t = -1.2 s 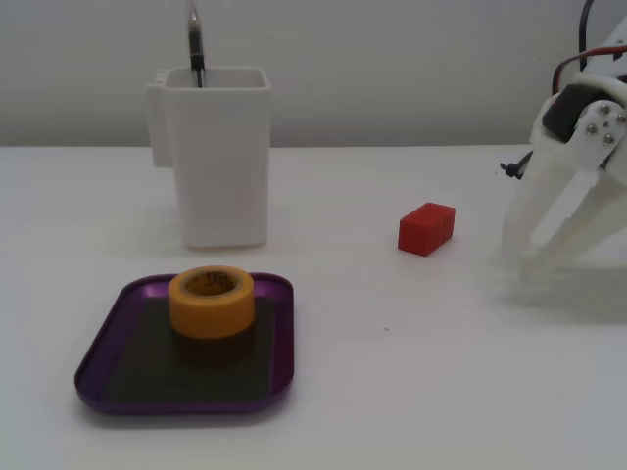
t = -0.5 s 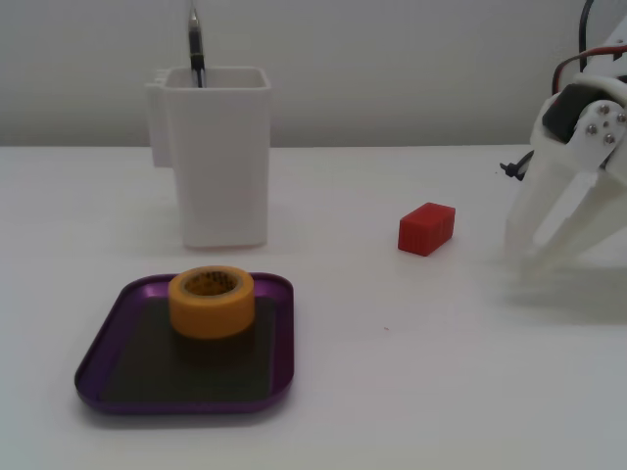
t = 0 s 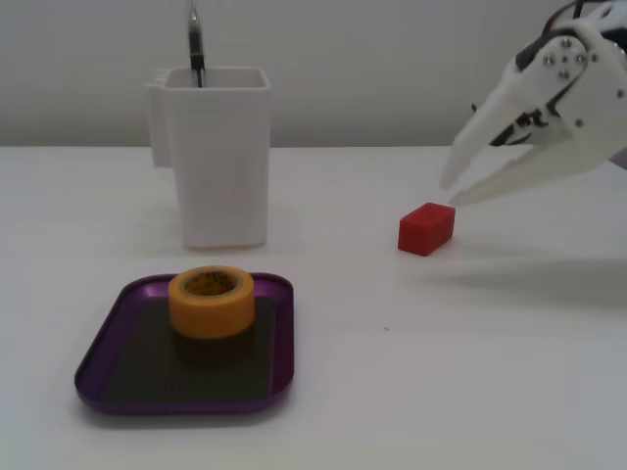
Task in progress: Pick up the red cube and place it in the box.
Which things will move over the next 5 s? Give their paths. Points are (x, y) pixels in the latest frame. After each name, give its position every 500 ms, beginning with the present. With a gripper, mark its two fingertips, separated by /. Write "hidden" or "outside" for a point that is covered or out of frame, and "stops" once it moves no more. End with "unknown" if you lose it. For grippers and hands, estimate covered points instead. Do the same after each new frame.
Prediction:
red block: (426, 228) (426, 228) (426, 228) (429, 229) (445, 229) (471, 190) (379, 223) (238, 308) (201, 349) (206, 350) (208, 349)
white gripper: (444, 188)/(453, 204) (395, 130)/(455, 171) (379, 182)/(466, 211) (394, 208)/(462, 231) (423, 231)/(467, 248) (432, 200)/(497, 204) (334, 235)/(405, 241) (196, 321)/(264, 336) (161, 362)/(230, 374) (134, 324)/(249, 341) (209, 254)/(326, 278)

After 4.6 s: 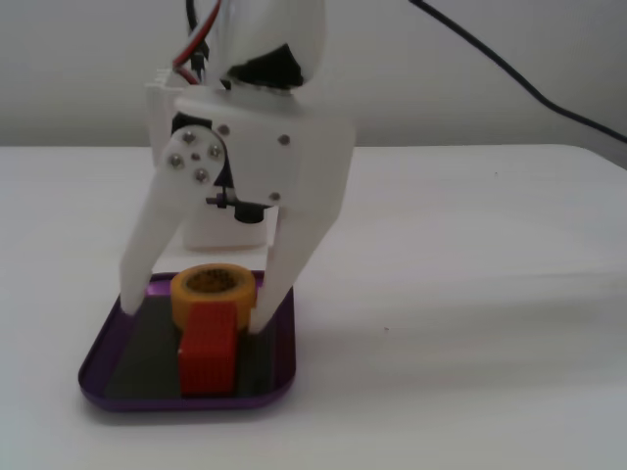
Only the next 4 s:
white gripper: (128, 312)/(254, 332) (229, 240)/(345, 265) (330, 167)/(435, 198) (402, 147)/(492, 191) (437, 205)/(498, 259) (491, 252)/(505, 264) stops

